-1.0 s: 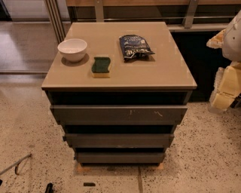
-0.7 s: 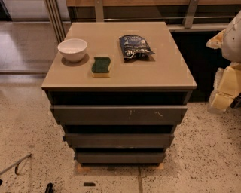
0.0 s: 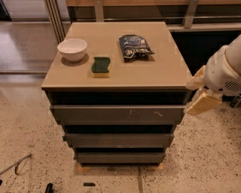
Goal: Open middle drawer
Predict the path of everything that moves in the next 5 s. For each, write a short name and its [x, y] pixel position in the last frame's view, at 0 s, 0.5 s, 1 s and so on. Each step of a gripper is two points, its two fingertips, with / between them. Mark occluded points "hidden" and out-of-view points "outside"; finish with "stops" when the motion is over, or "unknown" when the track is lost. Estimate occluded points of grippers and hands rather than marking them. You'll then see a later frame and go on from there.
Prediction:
robot gripper: [186, 87]/[186, 112] [178, 98]/[177, 115] [169, 110]/[168, 119] [161, 122]/[160, 126] [155, 137]/[154, 141] [152, 141]/[151, 145] [148, 145]/[148, 149] [147, 143]/[145, 154] [147, 134]/[142, 167] [146, 130]/[140, 168] [142, 130]/[136, 167]

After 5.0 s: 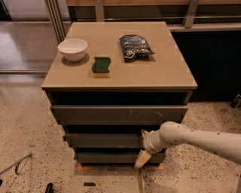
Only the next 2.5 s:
dark gray middle drawer: [119, 140] [119, 140] [119, 140] [119, 141] [119, 145] [119, 148]
robot gripper: [142, 130]/[136, 167] [136, 129]/[132, 165] [136, 130]/[133, 166] [136, 132]/[134, 170] [137, 138]/[137, 176] [138, 142]/[139, 181]

